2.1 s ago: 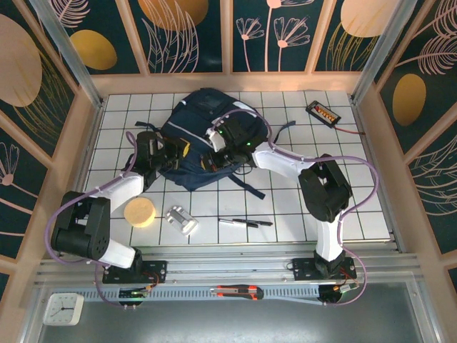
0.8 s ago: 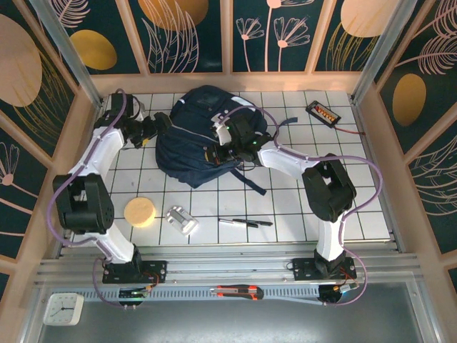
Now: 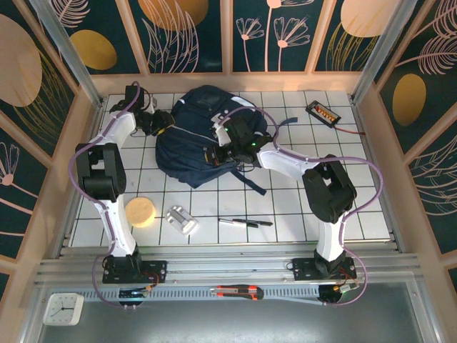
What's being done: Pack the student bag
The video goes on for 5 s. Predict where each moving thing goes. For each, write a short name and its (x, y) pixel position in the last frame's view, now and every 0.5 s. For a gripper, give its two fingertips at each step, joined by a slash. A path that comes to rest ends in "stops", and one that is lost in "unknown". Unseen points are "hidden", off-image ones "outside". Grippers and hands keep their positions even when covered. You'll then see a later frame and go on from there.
navy backpack: (208, 136) (213, 137) (218, 141) (221, 139) (224, 136) (226, 138) (228, 140) stops
robot's left gripper: (165, 129)/(172, 124) (173, 132)/(174, 132) (179, 138)/(179, 137) (183, 145)/(183, 145) (189, 147)/(195, 136) (202, 147)/(204, 145) (210, 146)/(210, 145) (208, 151)/(213, 143) (195, 140)/(210, 128) (197, 139)/(213, 133) (210, 138)/(210, 138)
robot's right gripper: (207, 157)/(207, 157) (208, 156)/(208, 156) (198, 153)/(198, 153) (203, 155)/(204, 155) (237, 152)/(237, 152) (235, 163)/(235, 163) (220, 168)/(220, 168) (216, 166)/(216, 166) (217, 163)/(217, 163) stops

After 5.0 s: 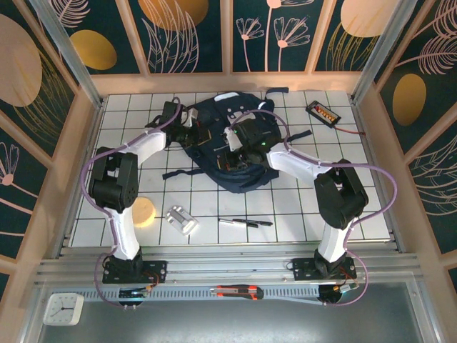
navy backpack: (230, 140) (222, 144) (220, 145) (221, 144) (221, 144) (222, 145) (222, 145) (220, 144) stops
robot's left gripper: (209, 138)/(210, 138) (202, 145)/(202, 145) (200, 144)/(200, 144) (200, 147)/(200, 147) (199, 148)/(199, 148) (186, 143)/(203, 133) (190, 139)/(211, 138) (196, 137)/(218, 141) (220, 138)/(240, 150) (223, 131)/(232, 135) (224, 132)/(224, 133)
robot's right gripper: (220, 164)/(220, 164) (212, 170)/(212, 170) (205, 165)/(205, 165) (194, 163)/(206, 165) (245, 137)/(257, 144) (250, 141)/(261, 149) (245, 136)/(255, 144) (238, 127)/(245, 133) (238, 127)/(239, 127) (236, 120)/(237, 121) (255, 106)/(272, 116)

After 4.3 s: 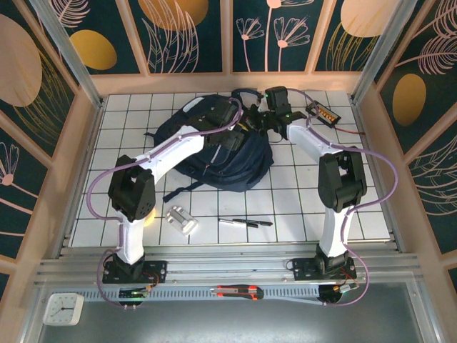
black pen: (253, 222) (253, 222) (253, 222) (253, 222) (253, 222) (253, 222) (253, 220) (252, 216) (254, 187) (259, 145) (250, 142)
robot's left gripper: (218, 130)/(234, 138) (224, 132)/(225, 132) (222, 132)/(223, 133) (219, 130)/(220, 130) (220, 131)/(221, 131) (219, 131)/(220, 131) (218, 131)/(219, 132) (218, 132)/(219, 132) (218, 130)/(219, 130) (218, 129)/(219, 129) (219, 122)/(220, 122)
robot's right gripper: (237, 122)/(237, 123) (240, 114)/(249, 122) (271, 117)/(288, 120) (257, 210)/(260, 197) (262, 220)/(263, 208) (263, 225)/(264, 212) (261, 222)/(262, 216) (261, 219)/(261, 218) (259, 200)/(259, 199) (262, 156)/(262, 156) (249, 147)/(249, 147)

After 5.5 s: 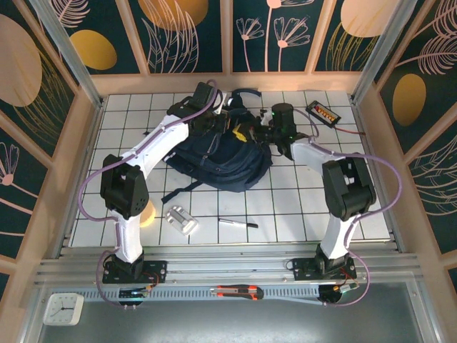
white pen with black cap: (238, 223) (238, 223) (238, 223) (238, 223) (238, 223) (238, 223) (237, 221) (236, 218) (236, 216) (238, 188) (239, 160)
robot's right gripper: (235, 132)/(235, 133) (227, 125)/(232, 135) (235, 121)/(241, 131) (262, 110)/(280, 112) (259, 134)/(278, 132) (240, 206)/(249, 188) (241, 223)/(246, 206) (240, 224)/(243, 211) (239, 220)/(240, 217) (240, 199)/(242, 196) (267, 152)/(270, 153)

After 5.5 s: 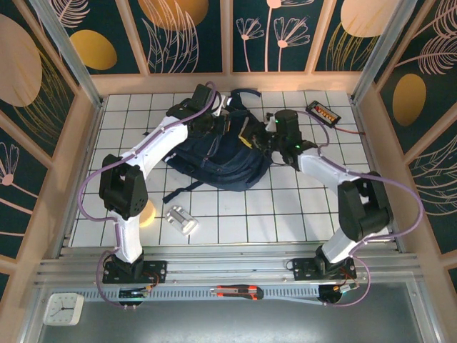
robot's left gripper: (224, 125)/(225, 126) (224, 124)/(225, 124) (224, 122)/(225, 122) (225, 123)/(226, 123) (222, 122)/(239, 122) (200, 129)/(217, 125) (191, 152)/(202, 142) (192, 154)/(202, 145) (196, 154)/(204, 147) (203, 148)/(203, 148) (209, 139)/(209, 138)
robot's right gripper: (240, 135)/(242, 138) (227, 131)/(232, 140) (232, 126)/(238, 136) (262, 124)/(270, 134) (269, 136)/(277, 145) (265, 140)/(273, 149) (259, 146)/(269, 152) (257, 146)/(268, 152) (257, 142)/(268, 148) (252, 138)/(264, 144) (230, 138)/(244, 140)

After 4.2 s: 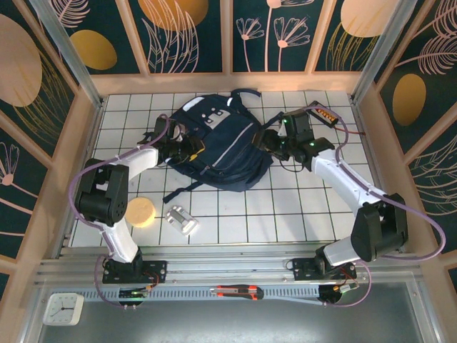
robot's left gripper: (199, 152)/(203, 148) (205, 144)/(205, 144) (209, 138)/(209, 137) (209, 136)/(209, 135) (208, 136)/(208, 135) (208, 137)/(208, 137) (207, 138)/(207, 137) (207, 139)/(207, 139) (206, 140)/(206, 140) (204, 139)/(204, 138) (197, 130)/(204, 122)
robot's right gripper: (255, 142)/(266, 148) (245, 131)/(258, 135) (227, 147)/(242, 149) (226, 154)/(240, 156) (214, 154)/(229, 156) (215, 154)/(227, 155) (221, 153)/(226, 154) (224, 154)/(225, 154) (235, 155)/(235, 156) (236, 157)/(236, 157) (215, 158)/(215, 158)

